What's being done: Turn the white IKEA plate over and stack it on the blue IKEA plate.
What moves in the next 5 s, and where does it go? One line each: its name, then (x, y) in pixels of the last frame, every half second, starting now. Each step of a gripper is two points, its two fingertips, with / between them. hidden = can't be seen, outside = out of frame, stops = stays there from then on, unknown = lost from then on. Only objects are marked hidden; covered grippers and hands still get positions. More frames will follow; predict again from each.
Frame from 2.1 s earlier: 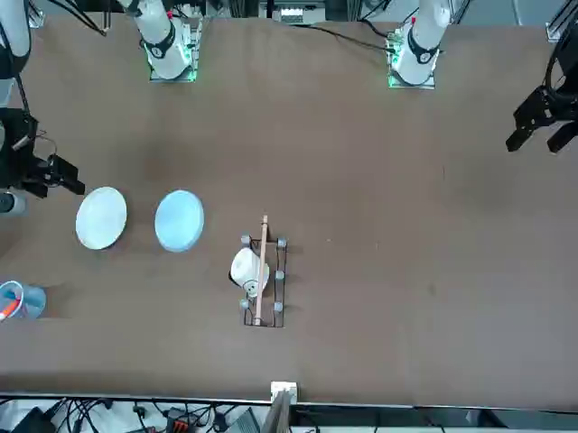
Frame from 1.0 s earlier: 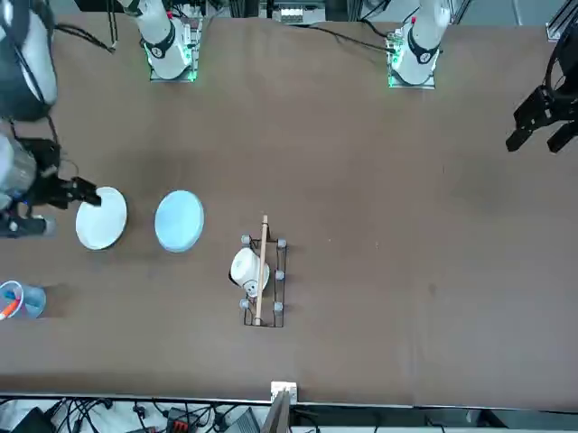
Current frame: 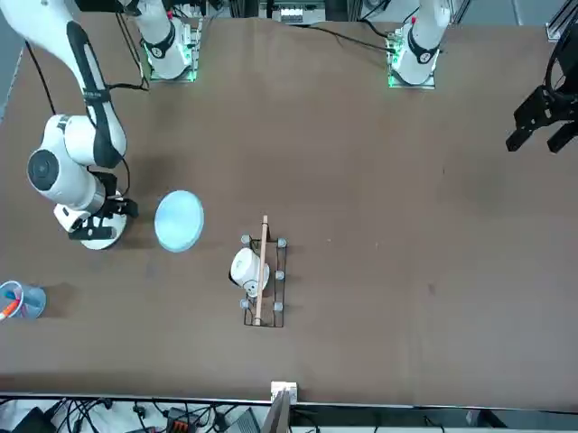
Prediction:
white plate: (101, 218) (101, 218) (101, 220) (98, 226) (94, 221) (100, 212) (131, 199) (155, 192) (162, 182) (164, 186) (177, 190)
left gripper: (135, 215)/(107, 216) (133, 217)/(108, 218) (132, 217)/(115, 218) (127, 216)/(120, 218) (122, 212)/(115, 214) (122, 203)/(116, 205) (136, 184)/(132, 188) (144, 165)/(144, 173) (140, 152)/(142, 161) (143, 158)/(146, 167) (156, 165)/(159, 174)

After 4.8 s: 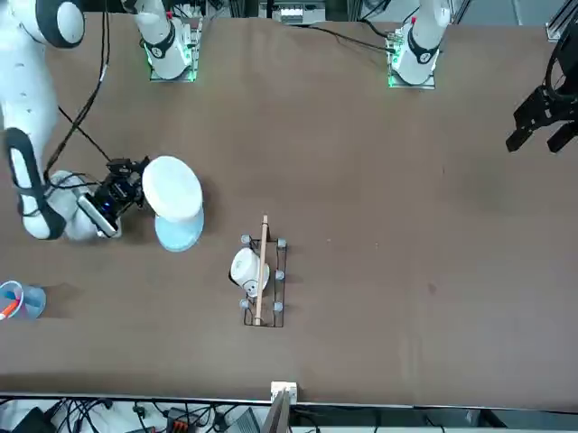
white plate: (172, 189) (181, 192) (184, 198) (184, 201) (181, 205) (179, 211) (179, 218) stops
left gripper: (151, 162)/(154, 171) (161, 167)/(164, 176) (166, 173)/(170, 181) (166, 177)/(170, 185) (161, 179)/(167, 199) (154, 184)/(158, 215) (149, 196)/(150, 229) (132, 216)/(135, 247) (106, 223)/(105, 256) (111, 220)/(104, 247) (149, 209)/(133, 215)

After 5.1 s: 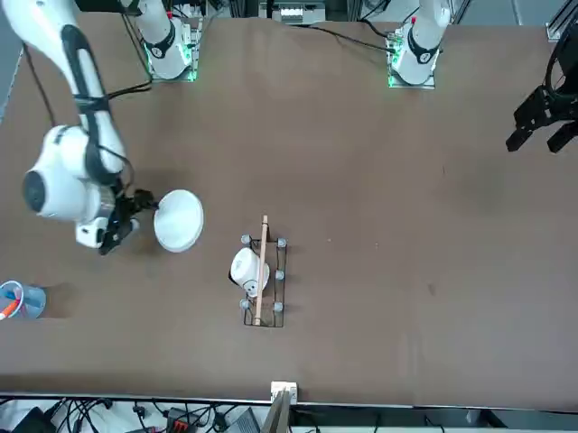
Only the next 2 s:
left gripper: (158, 207)/(140, 207) (179, 209)/(157, 213) (182, 214)/(160, 216) (180, 217)/(157, 220) (160, 211)/(135, 218)

